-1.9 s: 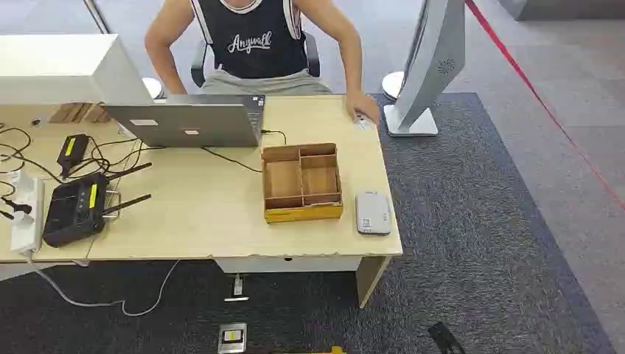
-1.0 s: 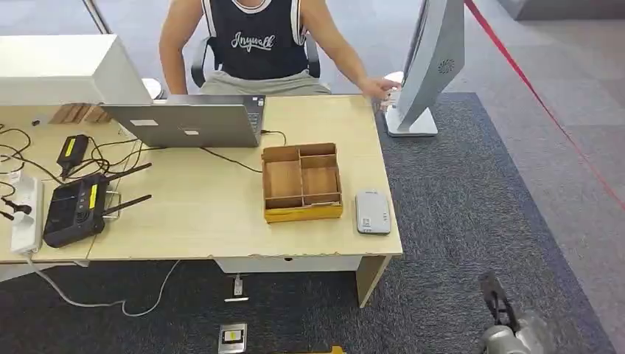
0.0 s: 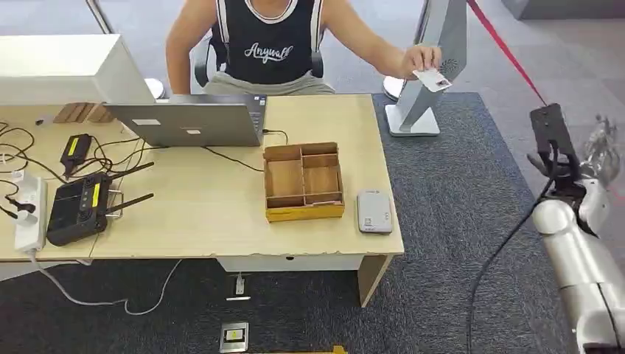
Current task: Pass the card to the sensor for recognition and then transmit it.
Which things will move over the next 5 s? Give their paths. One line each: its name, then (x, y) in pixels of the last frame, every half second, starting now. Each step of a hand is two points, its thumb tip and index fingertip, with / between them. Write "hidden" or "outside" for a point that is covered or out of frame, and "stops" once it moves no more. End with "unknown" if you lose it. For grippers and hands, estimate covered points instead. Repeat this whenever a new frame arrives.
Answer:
white ID card: (433, 79) (431, 77) (417, 94) (410, 106) (409, 107) (408, 109) (400, 137) (391, 172) (385, 192) (380, 198) (373, 200)
hand (human) on the left: (417, 75) (417, 72) (405, 87) (397, 96) (397, 99) (354, 116) (340, 122) (335, 123) stops
right hand (robot): (576, 147)/(599, 117) (493, 102)/(519, 70) (436, 105)/(455, 54) (418, 113)/(433, 59) (412, 107)/(419, 86) (410, 109)/(414, 97) (403, 137)/(406, 127) (395, 172)/(396, 161) (389, 192)/(390, 182) (384, 198)/(385, 188) (377, 200)/(378, 192)

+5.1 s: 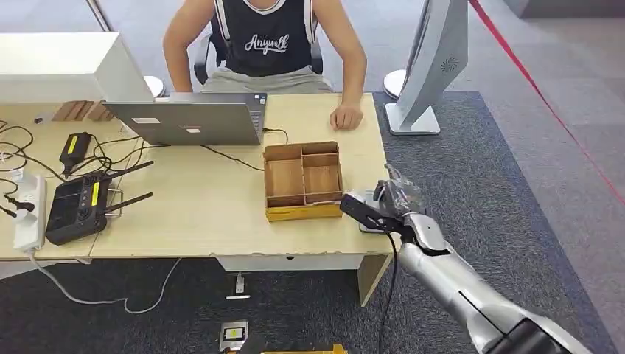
white ID card: (371, 200) (367, 201) (365, 200) (383, 146) (396, 90) (367, 75) (363, 85) (360, 93) hidden hidden (355, 125)
hand (human) on the left: (333, 124) (333, 124) (333, 124) (349, 98) (364, 72) (356, 68) (354, 80) (353, 92) (355, 107) (357, 121) (359, 129)
right hand (robot): (376, 200)/(377, 193) (372, 202)/(372, 195) (370, 201)/(370, 194) (387, 146)/(388, 137) (400, 89)/(401, 79) (372, 76)/(372, 66) (364, 86)/(367, 69) (353, 98)/(359, 74) (328, 125)/(344, 87) (309, 154)/(330, 102) (314, 187)/(324, 129)

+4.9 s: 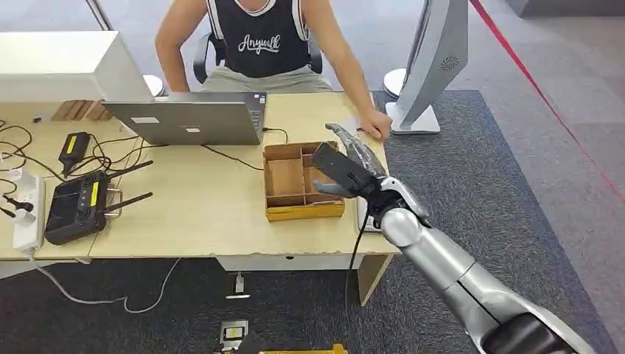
right hand (robot): (314, 184)/(326, 125) (312, 199)/(315, 147) (322, 203)/(322, 147) (329, 204)/(327, 146) (320, 212)/(315, 154) (313, 217)/(308, 159) (314, 217)/(311, 162) (316, 218)/(314, 166) (323, 220)/(322, 168) (330, 222)/(330, 171) (329, 221)/(329, 172)

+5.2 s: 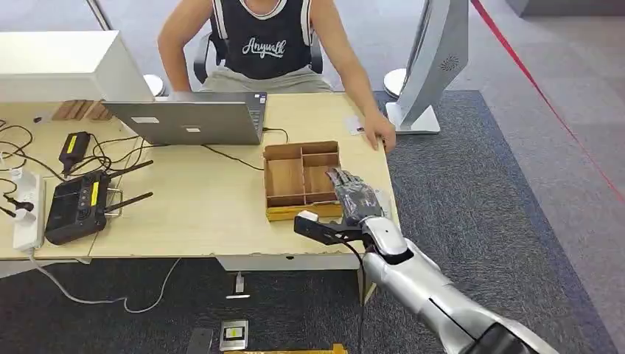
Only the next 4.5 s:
thin pinkish card: (323, 204) (323, 204) (323, 204) (324, 204) (324, 202) (324, 199) (336, 149) (345, 110) (345, 86) (346, 95)
hand (human) on the left: (359, 129) (359, 129) (359, 129) (359, 129) (359, 129) (358, 129) (353, 104) (314, 72) (335, 86) (343, 97)
right hand (robot): (327, 221)/(327, 173) (320, 220)/(320, 171) (322, 217)/(320, 175) (323, 212)/(324, 187) (323, 208)/(327, 193) (324, 205)/(329, 191) (341, 144)/(341, 131) (350, 104)/(349, 92) (349, 81)/(348, 68) (349, 96)/(348, 80)

